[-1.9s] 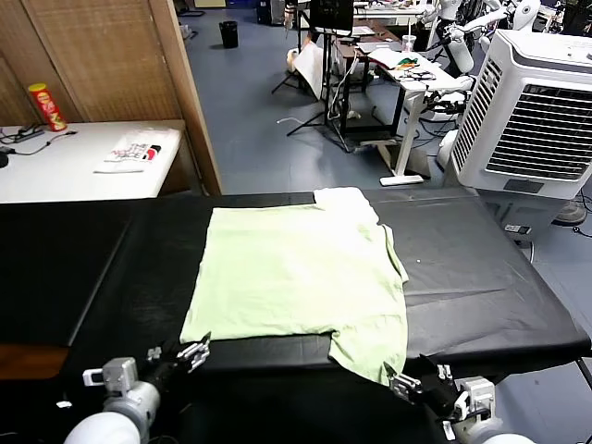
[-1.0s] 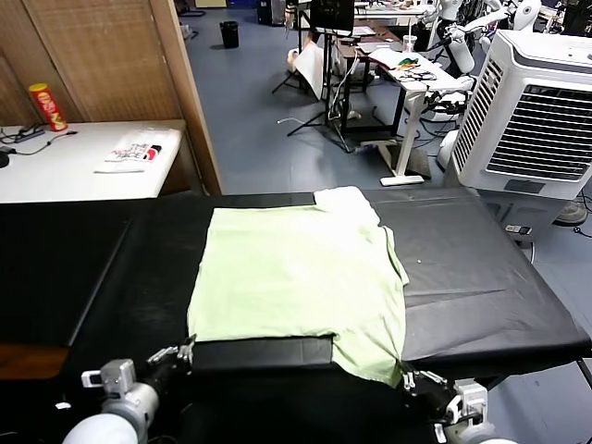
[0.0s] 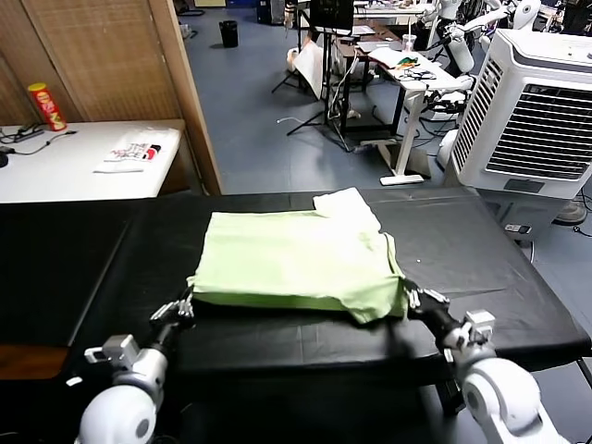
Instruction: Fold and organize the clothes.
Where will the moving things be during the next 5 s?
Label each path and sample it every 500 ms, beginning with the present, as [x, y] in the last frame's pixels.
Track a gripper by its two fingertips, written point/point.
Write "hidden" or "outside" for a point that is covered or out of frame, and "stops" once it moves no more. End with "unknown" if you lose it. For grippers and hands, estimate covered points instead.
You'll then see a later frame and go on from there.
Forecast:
light green shirt: [302, 259] [301, 257] [300, 255] [299, 254] [298, 255] [295, 262] [291, 280] [290, 287] stops
robot's left gripper: [192, 287]/[195, 287] [192, 281]/[195, 281] [178, 271]/[203, 268] [174, 296]/[207, 292] [190, 299]/[199, 298] [181, 310]/[184, 310] [170, 330]/[174, 330] [143, 338]/[171, 336] [149, 261]/[184, 258] [178, 232]/[206, 228] [186, 239]/[213, 234]
robot's right gripper: [396, 267]/[394, 268] [383, 255]/[380, 255] [405, 258]/[377, 265] [400, 288]/[372, 296] [389, 294]/[385, 295] [396, 305]/[393, 306] [392, 337]/[389, 338] [410, 318]/[377, 329] [418, 230]/[384, 237] [384, 205]/[355, 209] [366, 211]/[339, 214]

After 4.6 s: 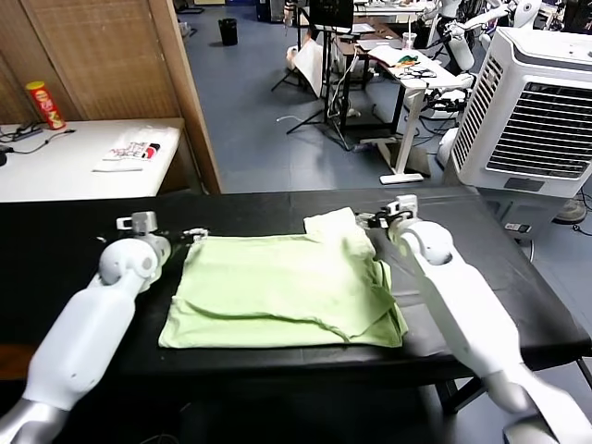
light green shirt: [288, 289] [288, 289] [288, 289] [283, 289] [277, 289] [276, 299] [277, 307] stops
robot's left gripper: [180, 233]/[209, 229] [187, 240]/[213, 235] [204, 239]/[207, 238] [199, 235]/[201, 235] [180, 234]/[182, 234] [173, 265]/[176, 265] [169, 288]/[172, 289] [171, 303]/[174, 304] [145, 298]/[178, 298] [155, 288]/[187, 284] [163, 290]/[183, 284]
robot's right gripper: [377, 205]/[350, 209] [366, 213]/[339, 215] [355, 219]/[348, 220] [351, 211]/[349, 211] [373, 223]/[371, 224] [381, 255]/[379, 256] [378, 280]/[376, 281] [376, 292]/[373, 293] [400, 268]/[369, 277] [383, 244]/[353, 251] [367, 253]/[345, 257]

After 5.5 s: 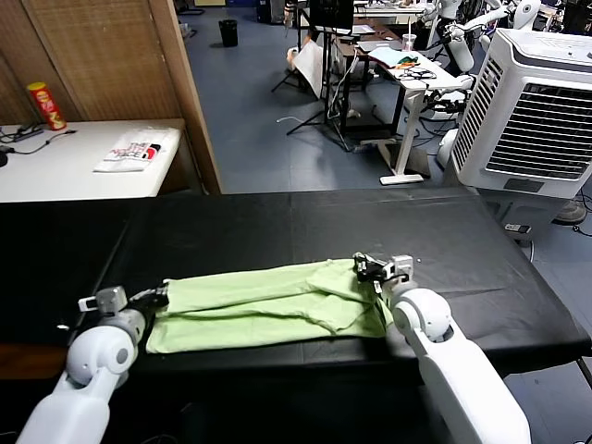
light green shirt: [273, 306] [273, 305] [274, 305] [270, 305] [236, 304] [200, 302] [228, 298] [239, 298] stops
robot's left gripper: [167, 285]/[170, 284] [152, 276]/[173, 272] [147, 304]/[179, 294] [172, 313]/[179, 311] [128, 303]/[133, 302] [105, 288]/[110, 288] [223, 283]/[227, 283] [261, 280]/[265, 279] [263, 278]/[281, 275] [193, 277]/[227, 270] [164, 282]/[199, 273]
robot's right gripper: [357, 256]/[355, 256] [372, 255]/[350, 259] [375, 263]/[344, 271] [371, 263]/[339, 273] [383, 260]/[350, 268] [392, 269]/[358, 277] [402, 276]/[367, 283] [397, 280]/[363, 287] [377, 279]/[344, 289] [313, 267]/[283, 281] [311, 268]/[282, 289]

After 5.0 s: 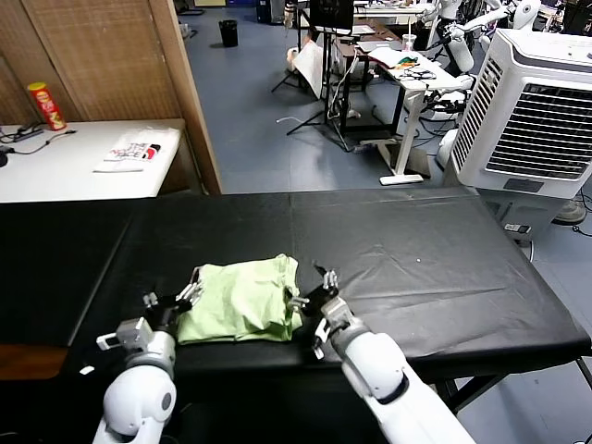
light green shirt: [240, 302] [240, 302] [242, 302] [238, 301] [190, 294] [102, 279] [111, 274] [159, 285] [187, 296] stops
robot's left gripper: [164, 282]/[199, 273] [172, 293]/[202, 280] [184, 305]/[202, 285] [193, 297]/[197, 293] [156, 282]/[159, 281] [57, 253]/[62, 253] [78, 244]/[83, 245] [180, 263]/[184, 263] [235, 268]/[268, 274] [185, 260]/[226, 265] [163, 269]/[206, 272]
robot's right gripper: [311, 268]/[282, 289] [334, 277]/[303, 296] [333, 284]/[301, 303] [333, 285]/[301, 304] [344, 285]/[311, 303] [347, 285]/[314, 302] [348, 289]/[315, 305] [356, 291]/[322, 307] [337, 295]/[305, 307] [282, 281]/[253, 285] [255, 277]/[245, 277]

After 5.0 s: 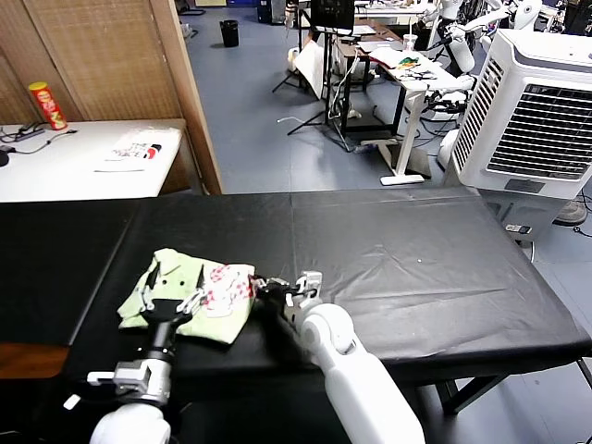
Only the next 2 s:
light green shirt: [189, 296] [220, 285] [245, 276] [251, 274] [251, 274]
robot's left gripper: [163, 269]/[206, 272] [154, 273]/[197, 274] [152, 278]/[195, 278] [162, 294]/[202, 293] [159, 324]/[200, 324]
robot's right gripper: [255, 277]/[245, 277] [258, 272]/[256, 272] [293, 245]/[291, 247] [339, 250]/[313, 269] [397, 304]/[358, 315]

